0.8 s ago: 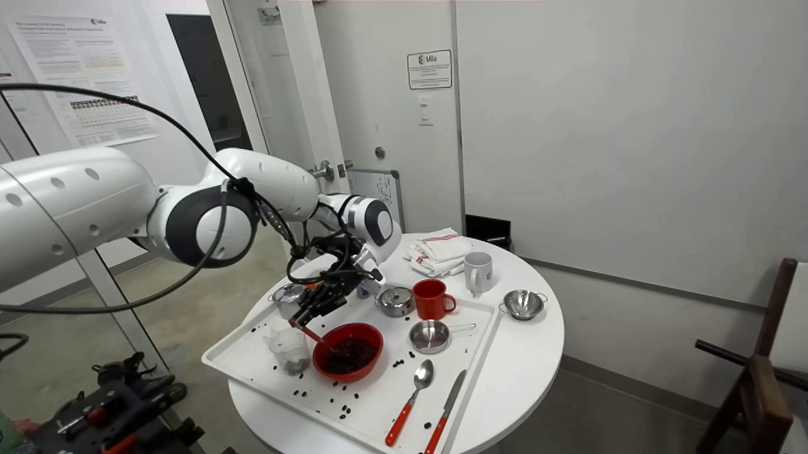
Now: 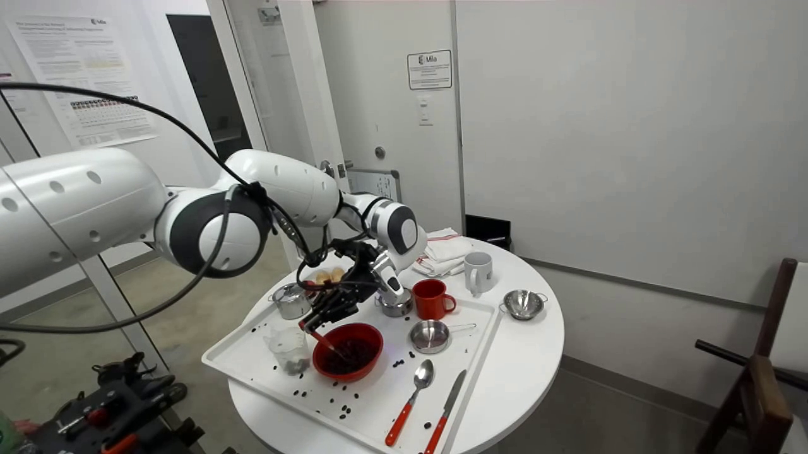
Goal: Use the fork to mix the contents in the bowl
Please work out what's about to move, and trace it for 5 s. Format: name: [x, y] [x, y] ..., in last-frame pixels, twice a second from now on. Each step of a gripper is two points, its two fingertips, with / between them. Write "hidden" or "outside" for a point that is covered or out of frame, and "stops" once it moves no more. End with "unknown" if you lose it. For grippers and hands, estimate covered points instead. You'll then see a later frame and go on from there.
fork with red handle: [327, 344] [329, 345] [324, 347] [319, 349] [315, 349] [319, 345] [323, 341] [329, 336] [339, 328] [328, 330] [309, 334]
gripper: [306, 333]/[302, 331] [308, 335]/[304, 333] [302, 327]/[297, 325] [299, 326]/[295, 324] [292, 348]/[288, 346] [287, 353]/[283, 351] [291, 343]/[287, 341] [307, 332]/[302, 330] [318, 327]/[314, 324] [310, 323]/[305, 320] [285, 329]/[279, 327]

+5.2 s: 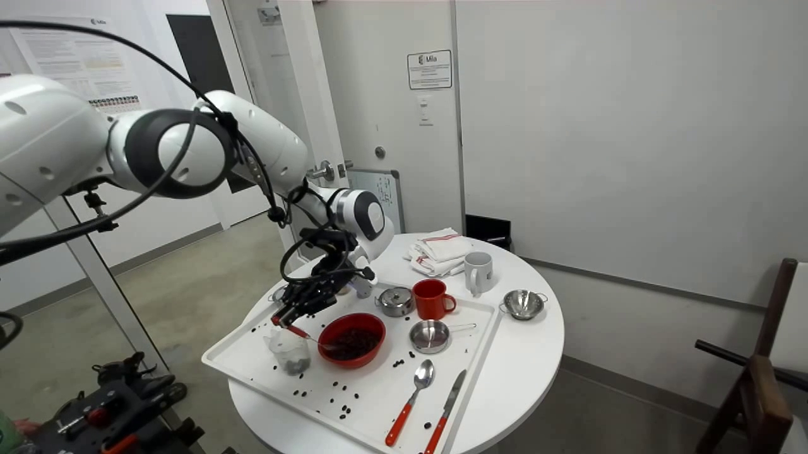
fork with red handle: [303, 334] [330, 328] [328, 356] [324, 386] [339, 383] [359, 372] [373, 371] [371, 385] [368, 389] [364, 391] [360, 392]
gripper: [282, 327]/[276, 325] [304, 332]/[299, 329] [306, 375]/[301, 370] [288, 416]/[283, 410] [297, 402]/[292, 396] [330, 384]/[325, 380] [346, 389]/[341, 385] [346, 405]/[340, 401] [348, 410]/[341, 406] [339, 419]/[333, 416] [335, 421]/[329, 417]

